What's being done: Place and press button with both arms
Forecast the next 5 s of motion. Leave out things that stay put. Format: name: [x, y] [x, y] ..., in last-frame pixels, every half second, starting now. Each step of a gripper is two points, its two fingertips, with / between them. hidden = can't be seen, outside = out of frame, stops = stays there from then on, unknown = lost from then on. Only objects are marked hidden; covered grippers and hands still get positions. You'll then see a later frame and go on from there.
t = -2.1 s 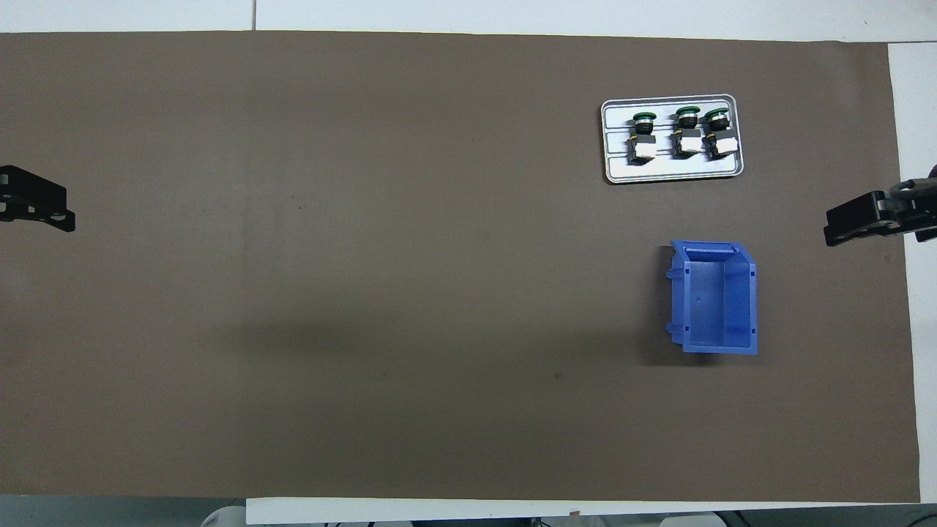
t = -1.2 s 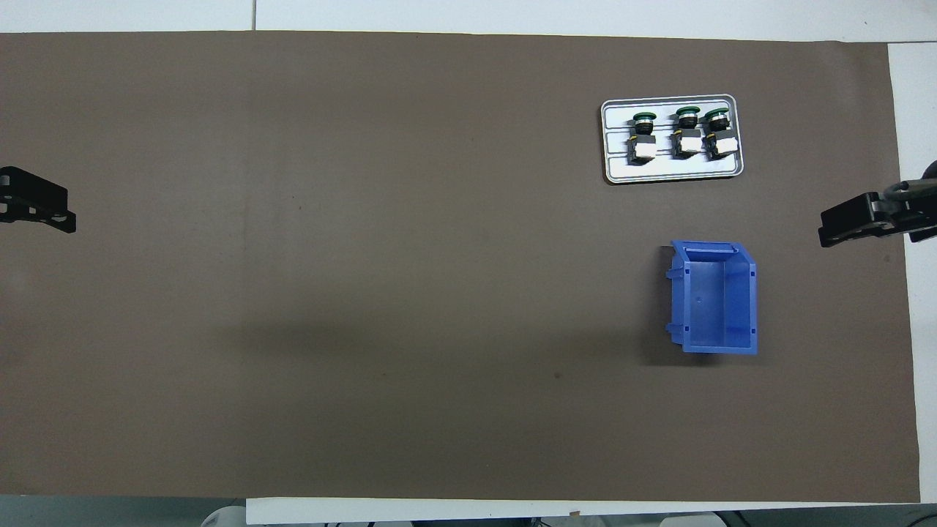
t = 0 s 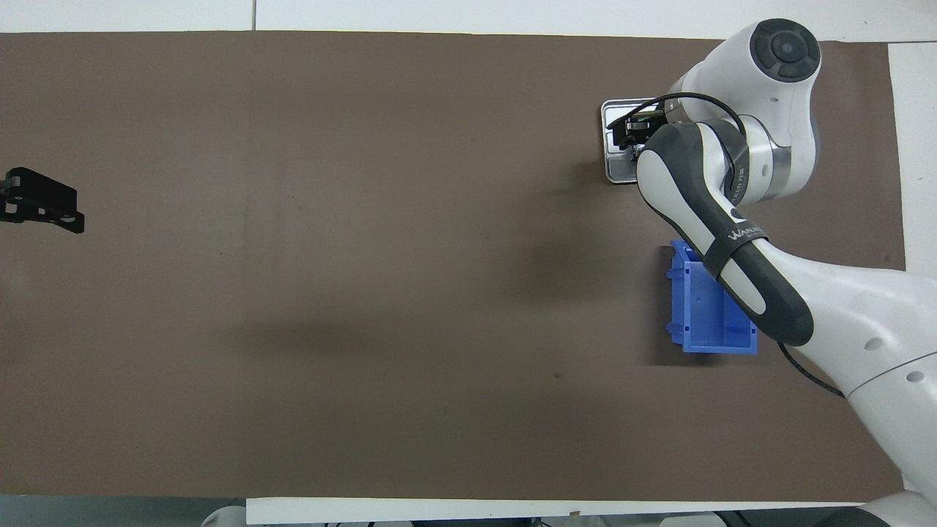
green push button: [643, 138] [643, 138] hidden hidden hidden hidden hidden hidden hidden [471, 297] [471, 297]
robot's left gripper: [72, 223]/outside [72, 223]/outside [72, 224]/outside [72, 224]/outside [72, 224]/outside [70, 224]/outside [69, 227]/outside [65, 227]/outside [65, 227]/outside [64, 227]/outside [90, 227]/[6, 256]
robot's right gripper: [666, 142]/[621, 145] [672, 137]/[630, 140] [659, 140]/[624, 143] [655, 146]/[633, 147] [666, 162]/[641, 161] [553, 247]/[528, 235] [469, 287]/[456, 264] [457, 293]/[455, 271] [464, 306]/[461, 283] [457, 308]/[447, 255] [629, 268]/[581, 219]

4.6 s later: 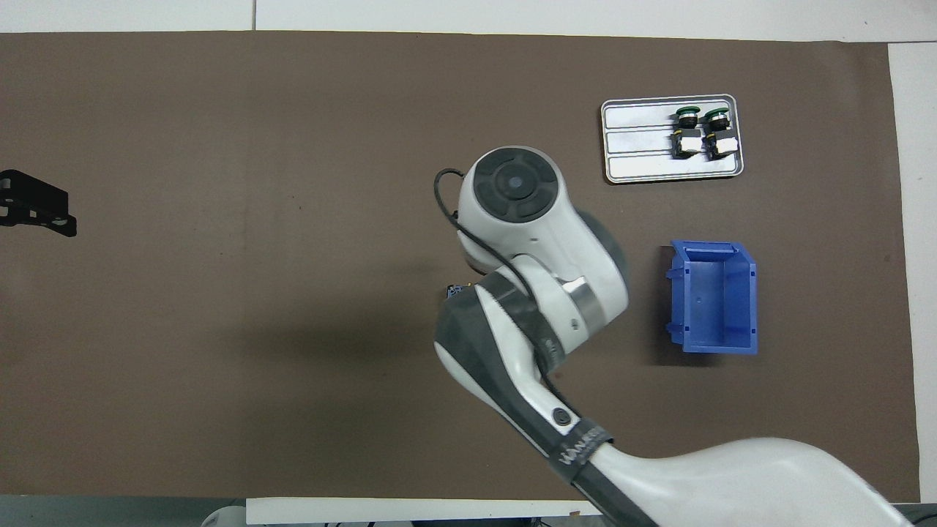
green push button: [471, 297] [471, 297] [471, 297] [471, 297] [471, 297] [471, 297] [471, 297] hidden hidden hidden [445, 268]
robot's left gripper: [64, 227]/outside [124, 228]/[43, 261] [265, 229]/[206, 278] [369, 229]/[338, 288] [450, 253]/[440, 311] [479, 259]/[477, 311] [476, 263]/[475, 312] [481, 280]/[479, 309] [482, 287]/[481, 305] [457, 264]/[456, 282] [448, 259]/[447, 279]
robot's right gripper: [491, 295]/[473, 241] [693, 251]/[635, 210] [838, 216]/[767, 206] [886, 226]/[806, 233] [887, 229]/[809, 239] [895, 230]/[817, 239] stops

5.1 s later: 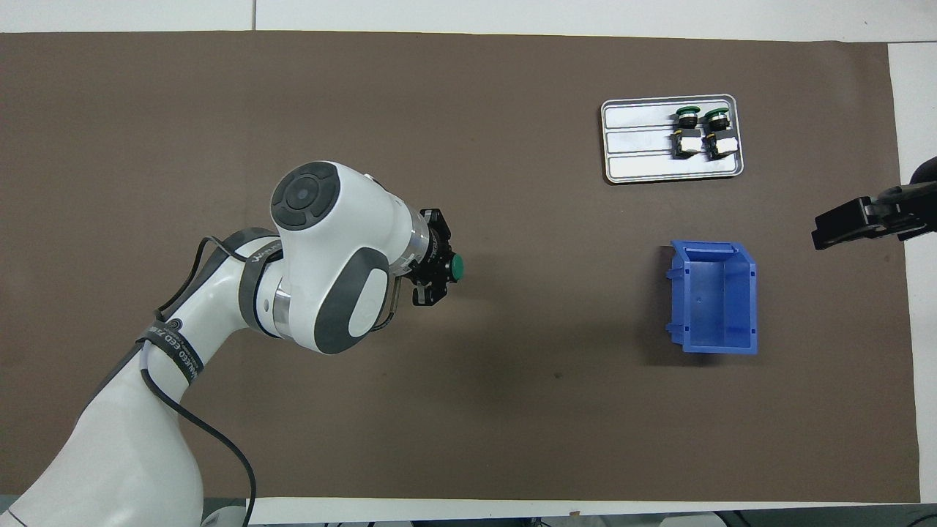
green push button: [445, 268] [458, 255] [446, 241] [434, 264] [419, 270] [408, 276] [403, 281] [397, 277] stops
robot's left gripper: [450, 256]/[449, 275] [466, 241]/[467, 260] [450, 227]/[453, 247] [431, 249]/[434, 269] [408, 251]/[412, 271] [411, 262]/[414, 281] [409, 267]/[413, 289] [405, 261]/[411, 297] [394, 251]/[405, 304] [388, 238]/[400, 292] [392, 245]/[398, 299]

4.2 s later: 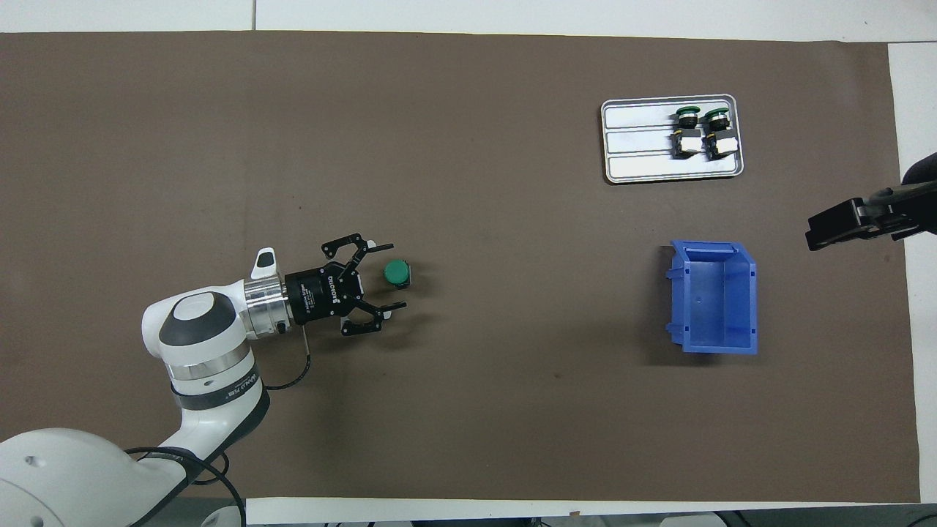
robot's left gripper: [389, 244]/[400, 297] [395, 244]/[404, 299] [382, 242]/[384, 296] [350, 222]/[356, 274] [379, 246]/[372, 275] [387, 262]/[376, 277] [385, 265]/[378, 275] [385, 266]/[376, 277] [384, 270]/[375, 280] [384, 270]/[375, 280] [369, 272]/[359, 282]

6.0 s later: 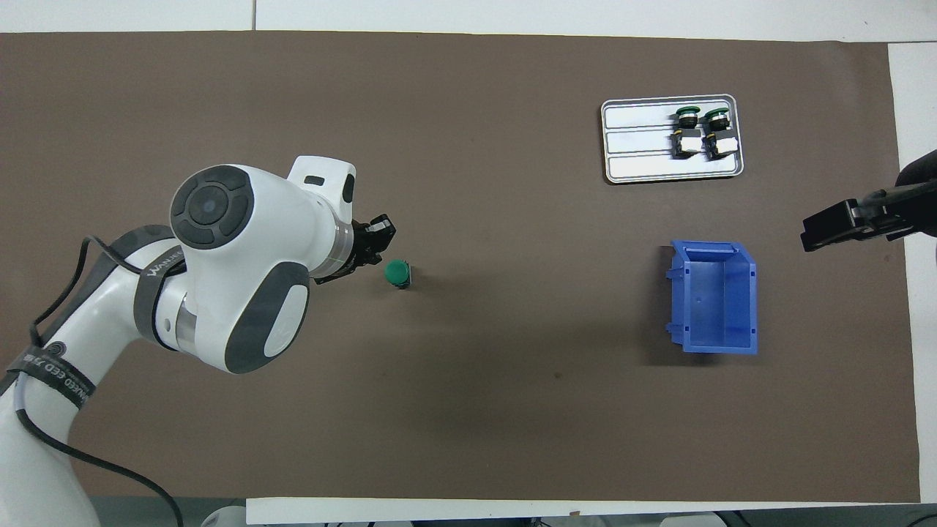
robot's left gripper: [374, 254]/[372, 255] [388, 260]/[387, 261] [401, 271]/[399, 272] [398, 275]/[397, 276] [399, 274]/[398, 275] [385, 253]/[383, 255] [308, 204]/[274, 228] [165, 203]/[100, 229] [77, 220]/outside [58, 231]/outside [33, 229]/outside
robot's right gripper: [886, 232]/[808, 242] [886, 232]/[808, 242] [886, 232]/[808, 242] [886, 232]/[808, 242] [886, 232]/[808, 242] [886, 233]/[809, 243] [789, 232]/[714, 240] [539, 259]/[469, 256] [427, 265]/[370, 265] [421, 272]/[369, 275] [409, 277]/[385, 279]

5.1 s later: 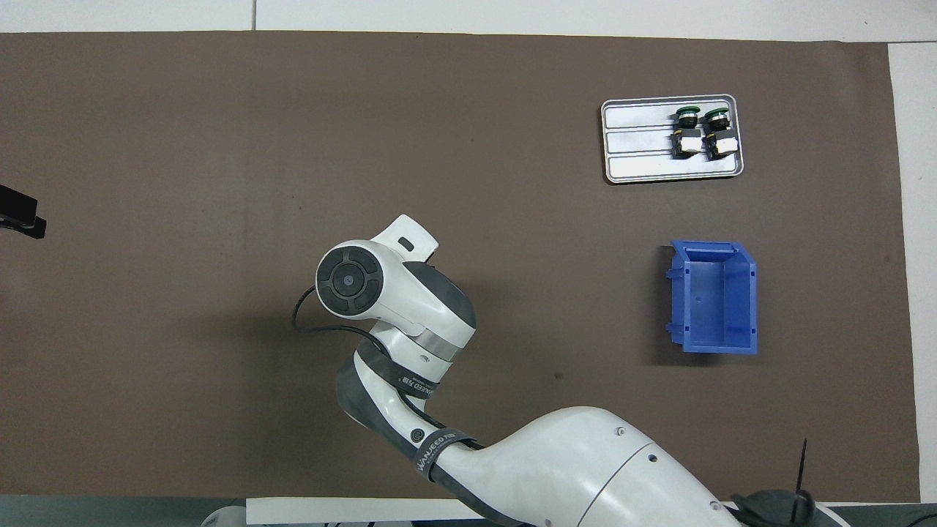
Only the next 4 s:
green push button: hidden hidden hidden [723, 265] [722, 267] [714, 267] [705, 267] stops
robot's right gripper: [409, 277]/[388, 279] [531, 224]/[507, 227] [732, 259]/[707, 263] [737, 269]/[714, 273] [724, 278]/[702, 281] [722, 281]/[701, 285] [739, 271]/[695, 279] [817, 241]/[751, 251] [931, 244]/[848, 255]

